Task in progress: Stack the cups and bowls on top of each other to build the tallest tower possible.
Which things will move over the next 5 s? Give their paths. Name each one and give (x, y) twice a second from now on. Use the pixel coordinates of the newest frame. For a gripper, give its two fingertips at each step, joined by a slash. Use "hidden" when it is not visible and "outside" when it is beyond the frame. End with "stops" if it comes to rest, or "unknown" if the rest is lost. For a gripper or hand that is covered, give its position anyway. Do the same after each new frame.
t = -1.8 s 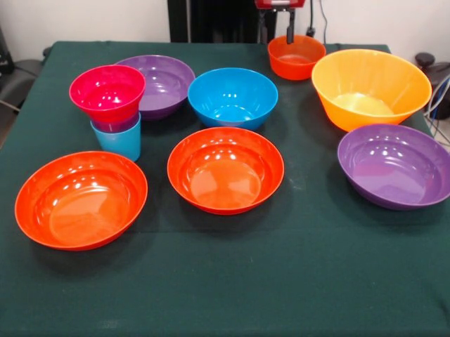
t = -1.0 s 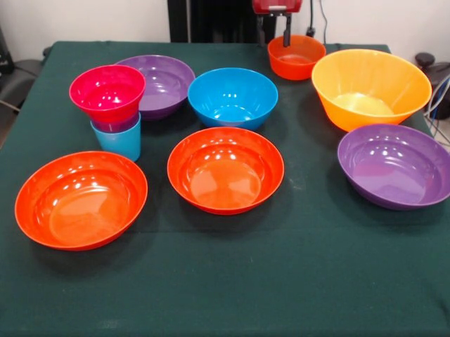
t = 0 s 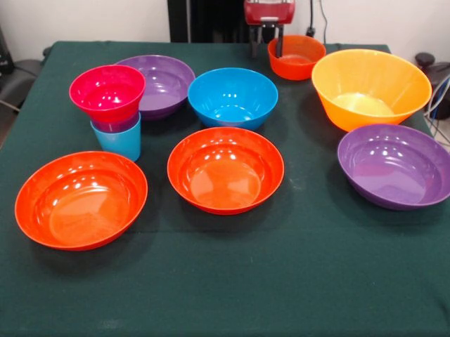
small translucent orange bowl: (297, 57) (295, 56) (289, 54) (288, 54) (281, 46) (270, 28) (265, 14) (260, 3) (253, 0) (249, 0) (239, 0)
gripper: (277, 57)/(259, 57) (274, 59)/(258, 59) (265, 59)/(265, 59) (264, 58)/(264, 58) (256, 50)/(256, 50) (244, 34)/(244, 34) (239, 18)/(239, 18) (233, 4)/(233, 4) outside outside outside

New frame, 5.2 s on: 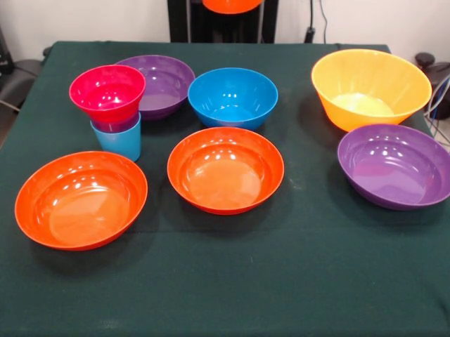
small translucent orange bowl: (233, 0) (224, 2) (202, 4) (183, 4) (173, 6) (165, 12) (153, 20) (139, 25) (126, 34) (123, 40) (121, 44)
gripper: outside (195, 10)/(195, 10) (176, 13)/(176, 13) (156, 12)/(156, 12) (152, 15)/(152, 15) (141, 24)/(141, 24) (126, 32)/(126, 32) (110, 39)/(110, 39) (97, 48)/(97, 48) (95, 56)/(95, 56) (97, 61)/(97, 61)

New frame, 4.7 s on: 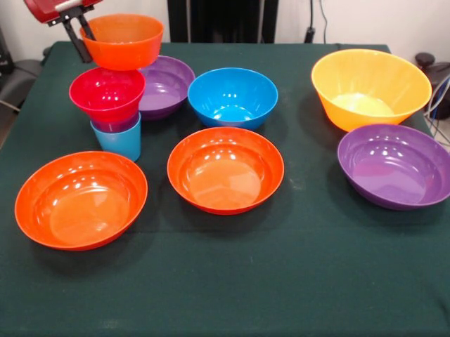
small translucent orange bowl: (122, 41) (120, 46) (114, 50) (112, 53) (115, 59) (117, 62) (120, 61) (120, 61) (121, 63) (118, 65) (116, 65)
gripper: (96, 57)/(96, 57) (94, 62)/(94, 62) (86, 66)/(86, 66) (84, 70)/(84, 70) (91, 77)/(91, 77) (92, 81)/(92, 81) (97, 80)/(97, 80) (96, 82)/(96, 82) (99, 85)/(99, 85) (95, 86)/(95, 86) (93, 86)/(93, 86)

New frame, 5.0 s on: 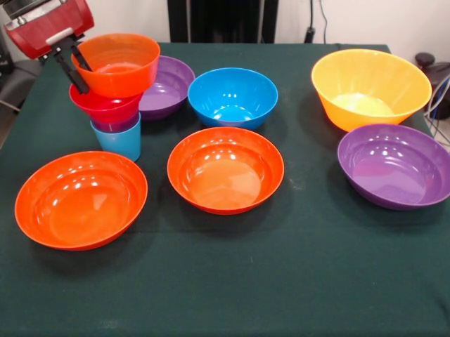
small translucent orange bowl: (116, 65) (114, 65) (113, 69) (115, 72) (119, 74) (113, 78) (103, 81) (99, 83) (97, 83) (93, 82) (84, 80)
gripper: (93, 86)/(93, 86) (93, 86)/(93, 86) (88, 88)/(88, 88) (90, 94)/(90, 94) (99, 96)/(99, 96) (95, 101)/(95, 101) (85, 104)/(85, 104) (78, 106)/(78, 106) (77, 106)/(77, 106) (74, 105)/(74, 105) (67, 103)/(67, 103)

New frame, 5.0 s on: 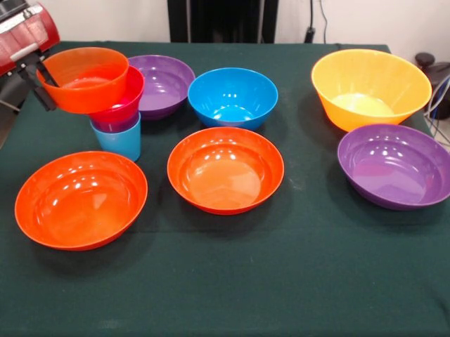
small translucent orange bowl: (83, 80) (77, 79) (82, 77) (90, 72) (95, 69) (99, 68) (102, 67) stops
pink bowl: (107, 93) (105, 92) (104, 92) (103, 89) (104, 86) (107, 84) (110, 82) stops
gripper: (60, 102)/(60, 102) (54, 101)/(54, 101) (61, 98)/(61, 98) (72, 94)/(72, 94) (75, 93)/(75, 93) (79, 92)/(79, 92) (84, 89)/(84, 89) stops

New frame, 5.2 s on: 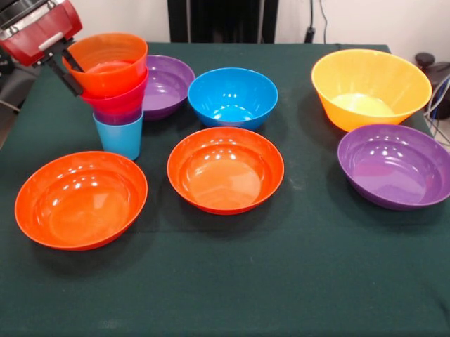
small translucent orange bowl: (105, 65) (109, 64) (111, 65) (112, 65) (111, 65) (108, 63) (106, 61) (111, 60) (112, 60) (114, 60) (116, 61)
pink bowl: (111, 84) (115, 83) (117, 84) (117, 84) (116, 84) (111, 87) (105, 94) stops
gripper: (87, 87)/(87, 87) (92, 86)/(92, 86) (93, 87)/(93, 87) (94, 86)/(94, 86) (94, 86)/(94, 86) (89, 85)/(89, 85) (87, 84)/(87, 84) (93, 82)/(93, 82) (93, 82)/(93, 82) (96, 82)/(96, 82) (100, 83)/(100, 83)

